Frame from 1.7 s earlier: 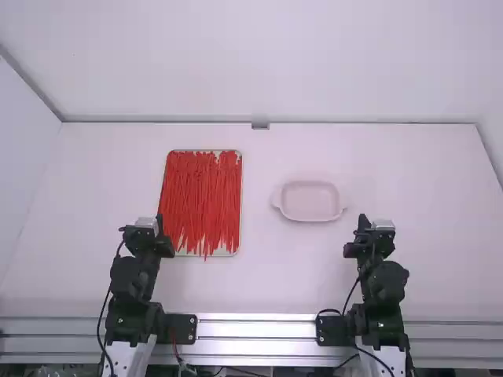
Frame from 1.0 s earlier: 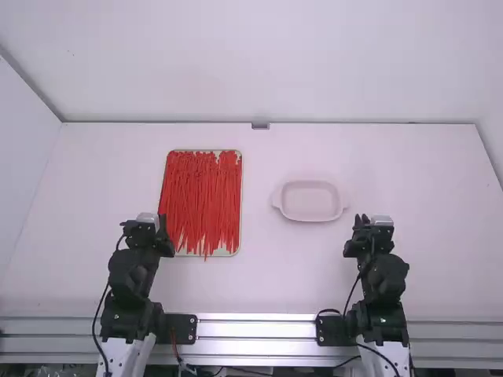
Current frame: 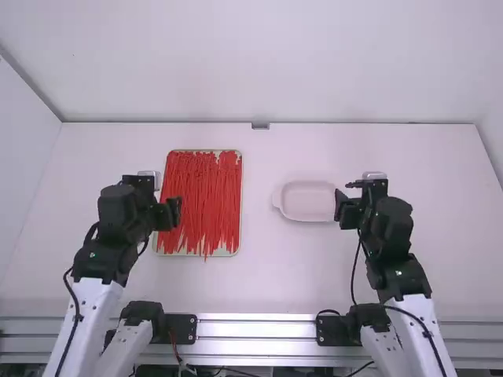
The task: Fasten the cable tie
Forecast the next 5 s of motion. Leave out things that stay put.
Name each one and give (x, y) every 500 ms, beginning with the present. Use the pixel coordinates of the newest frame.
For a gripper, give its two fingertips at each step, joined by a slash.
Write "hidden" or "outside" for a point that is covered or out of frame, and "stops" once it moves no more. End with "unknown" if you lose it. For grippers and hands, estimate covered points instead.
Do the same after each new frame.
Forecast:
robot's left gripper: (158, 199)/(182, 199) (161, 190)/(191, 188) (162, 186)/(195, 183) (158, 180)/(191, 176) (159, 168)/(192, 163) (168, 161)/(198, 156) (175, 162)/(203, 157) (183, 167)/(209, 161) (184, 167)/(209, 161) (194, 161)/(211, 157) (199, 162)/(214, 159)
robot's right gripper: (336, 190)/(362, 188) (327, 180)/(361, 176) (324, 174)/(360, 170) stops

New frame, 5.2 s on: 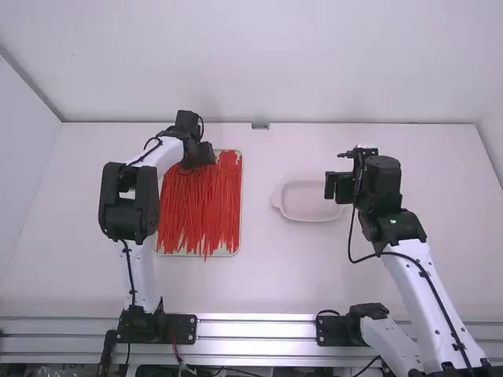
robot's left gripper: (196, 161)/(212, 158) (199, 165)/(210, 162) (200, 163)/(208, 161) (200, 162)/(206, 160) (201, 163)/(206, 162) (202, 163)/(205, 162) (202, 163)/(204, 162) (203, 163)/(204, 163) (202, 163)/(202, 162) (202, 163)/(202, 162) (199, 155)/(199, 155)

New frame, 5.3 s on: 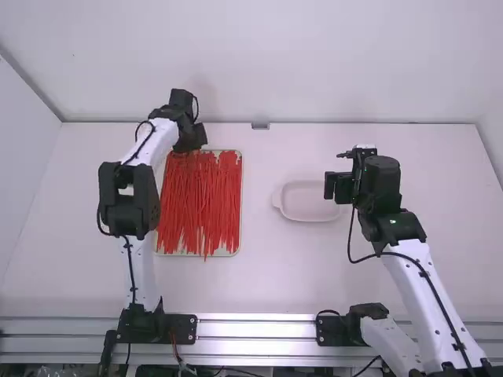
red cable tie: (196, 187) (196, 175) (196, 162) (196, 150) (187, 150) (178, 156) (183, 174) (197, 188) (209, 188) (220, 188) (226, 188)
robot's left gripper: (197, 145)/(198, 145) (196, 143)/(197, 143) (197, 141)/(197, 140) (186, 105)/(187, 104) (174, 94)/(175, 94) (155, 88)/(156, 88) (159, 129)/(160, 129) (186, 147)/(186, 147) (194, 143)/(195, 143) (211, 145)/(212, 145) (218, 140)/(219, 140)
robot's right gripper: (326, 173)/(363, 171) (326, 174)/(363, 171) (326, 174)/(363, 171) (326, 172)/(363, 170) (324, 170)/(360, 167) (320, 171)/(355, 167) (304, 172)/(336, 163) (270, 186)/(292, 166) (234, 196)/(251, 173) (219, 190)/(235, 167) (219, 183)/(229, 170)

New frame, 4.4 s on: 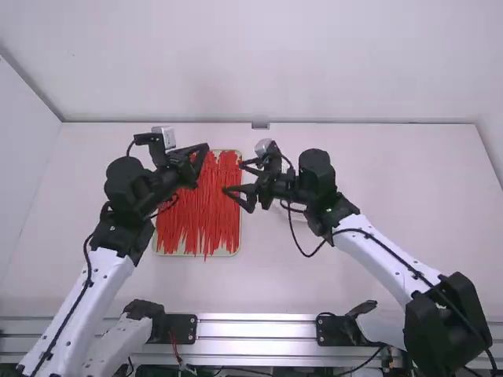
red cable tie: (219, 188) (225, 188) (232, 187) (245, 183) (266, 174) (268, 174) (261, 173) (257, 173) stops
robot's left gripper: (206, 146)/(207, 146) (217, 140)/(218, 140) (220, 140)/(221, 141) (220, 142)/(228, 144) (215, 139)/(229, 157) (220, 132)/(223, 161) (243, 129)/(238, 159) (252, 129)/(246, 153) (258, 135)/(255, 149) (257, 140)/(257, 140) (257, 138)/(257, 138)
robot's right gripper: (224, 189)/(240, 166) (215, 187)/(229, 170) (225, 174)/(230, 169) (231, 170)/(231, 170) (262, 159)/(262, 159) (259, 163)/(259, 163) (257, 159)/(257, 159) (251, 160)/(251, 160) stops

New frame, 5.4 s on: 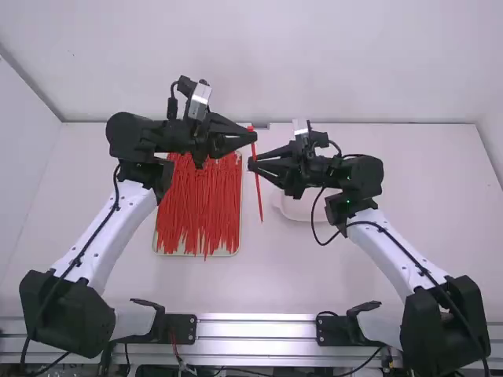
red cable tie: (256, 173) (251, 161) (236, 145) (237, 152) (238, 150) (238, 151) (239, 153) (246, 150) (277, 128) (323, 103) (351, 96)
robot's left gripper: (256, 137)/(256, 137) (249, 121)/(249, 121) (230, 106)/(230, 106) (230, 105)/(230, 105) (229, 102)/(229, 102) (229, 103)/(229, 103) (230, 102)/(230, 102) (231, 89)/(228, 116) (225, 91)/(226, 111) (221, 89)/(227, 103) (220, 88)/(228, 104)
robot's right gripper: (250, 164)/(250, 161) (249, 178)/(248, 171) (248, 184)/(247, 177) (243, 194)/(242, 185) (238, 195)/(238, 195) (239, 196)/(239, 196) (240, 196)/(240, 196) (244, 192)/(244, 192) (268, 171)/(268, 171) (303, 143)/(303, 143) (328, 128)/(328, 128)

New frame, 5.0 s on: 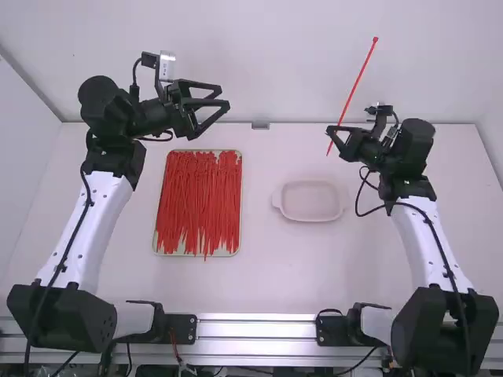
red cable tie: (351, 96) (337, 95) (325, 98) (314, 101) (307, 103) (282, 113) (254, 122) (251, 124) (248, 125) (241, 127) (233, 128)
robot's left gripper: (220, 88)/(228, 104) (220, 88)/(228, 104) (222, 89)/(228, 103) (226, 90)/(231, 102) (237, 94)/(241, 104) (238, 88)/(243, 100) (238, 89)/(243, 98) (240, 91)/(240, 91) (240, 91)/(240, 91) (214, 85)/(214, 85) (213, 89)/(213, 89)
robot's right gripper: (328, 128)/(328, 128) (323, 130)/(323, 130) (323, 138)/(323, 138) (320, 148)/(320, 148) (321, 147)/(321, 147) (299, 155)/(299, 155) (273, 158)/(273, 158) (272, 158)/(272, 158) (268, 159)/(275, 158) (236, 175)/(268, 165) (229, 203)/(271, 176)

